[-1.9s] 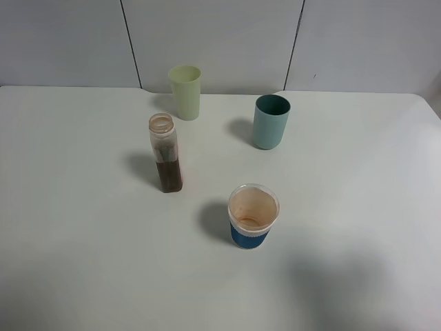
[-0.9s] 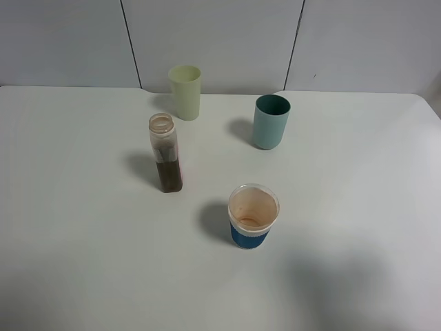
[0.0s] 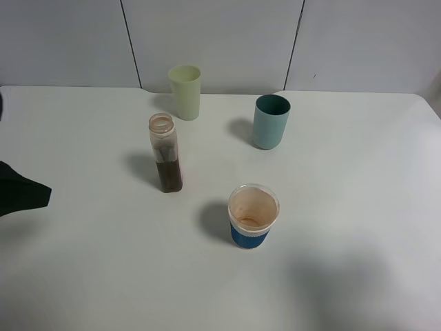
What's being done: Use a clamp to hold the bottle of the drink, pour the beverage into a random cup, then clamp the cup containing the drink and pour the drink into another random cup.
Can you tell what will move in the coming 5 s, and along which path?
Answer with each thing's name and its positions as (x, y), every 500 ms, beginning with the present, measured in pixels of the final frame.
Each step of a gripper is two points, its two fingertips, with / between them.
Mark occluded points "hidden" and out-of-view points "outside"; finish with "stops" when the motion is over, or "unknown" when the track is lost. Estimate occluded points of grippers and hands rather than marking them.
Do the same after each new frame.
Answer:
clear drink bottle with pink label: (166, 154) (166, 154) (166, 154) (166, 154) (166, 154) (166, 154) (166, 154) (166, 154) (166, 154) (164, 151) (154, 146)
black robot gripper: (50, 200)/(50, 192) (102, 217)/(103, 211) (128, 223)/(126, 216) (150, 210)/(138, 202) (166, 191)/(141, 178) (179, 187)/(146, 169) (189, 184)/(152, 166) (194, 177)/(154, 162) (194, 168)/(155, 159) (182, 162)/(153, 157) (174, 160)/(146, 153)

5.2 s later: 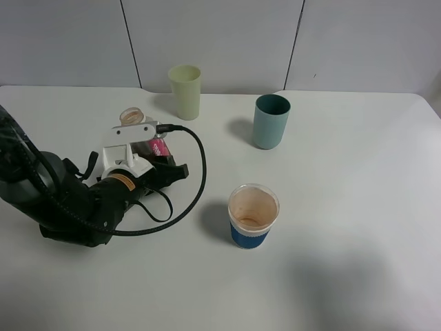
clear drink bottle with pink label: (150, 145) (155, 145) (156, 152) (146, 150) (138, 146) (146, 140) (167, 145) (194, 156) (217, 167) (216, 164) (213, 159)
black robot gripper: (171, 160)/(143, 152) (172, 164)/(147, 152) (167, 171)/(145, 156) (155, 175)/(130, 157) (140, 176)/(117, 153) (143, 165)/(122, 135) (160, 165)/(145, 130) (183, 174)/(175, 135) (204, 183)/(203, 143) (202, 180)/(203, 140) (198, 174)/(201, 135)

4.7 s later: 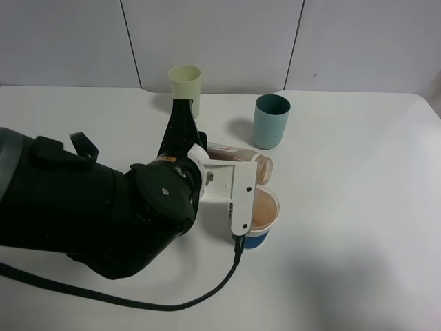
clear drink bottle with pink label: (216, 161) (211, 157) (208, 157) (205, 157) (204, 156) (205, 155) (205, 154) (205, 152) (205, 151) stops
black robot gripper: (201, 177)/(203, 137) (195, 172)/(200, 133) (190, 170)/(197, 135) (185, 169)/(195, 136) (183, 167)/(194, 135) (183, 166)/(196, 134) (183, 165)/(197, 133) (183, 163)/(198, 132) (183, 161)/(200, 131) (183, 160)/(201, 130) (183, 157)/(202, 127)

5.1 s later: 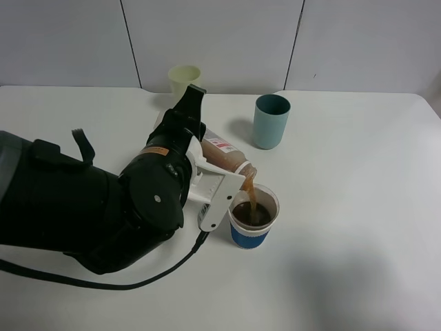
clear drink bottle with pink label: (205, 147) (205, 147) (205, 146) (208, 143) (213, 141) (219, 139) (222, 138) (227, 138) (229, 123) (205, 79) (159, 45)
black robot gripper: (183, 157)/(203, 126) (183, 156)/(204, 127) (182, 154)/(204, 127) (186, 150)/(210, 124) (190, 147)/(215, 122) (194, 143)/(219, 120) (196, 141)/(222, 119) (201, 145)/(220, 116) (210, 141)/(208, 101) (206, 110)/(182, 78) (174, 80)/(145, 66)

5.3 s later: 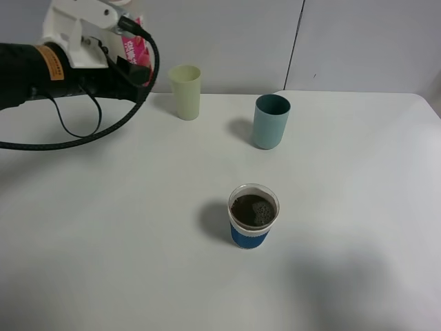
clear drink bottle with pink label: (127, 39) (57, 68) (74, 97) (89, 125) (94, 129) stops
black robot gripper: (148, 74)/(118, 63) (87, 100)/(60, 91) (98, 124)/(72, 112) (109, 147)/(83, 134) (112, 150)/(87, 137) (116, 151)/(83, 135) (123, 153)/(73, 131) (104, 150)/(54, 134) (68, 128)/(13, 116) (37, 90)/(10, 88) outside

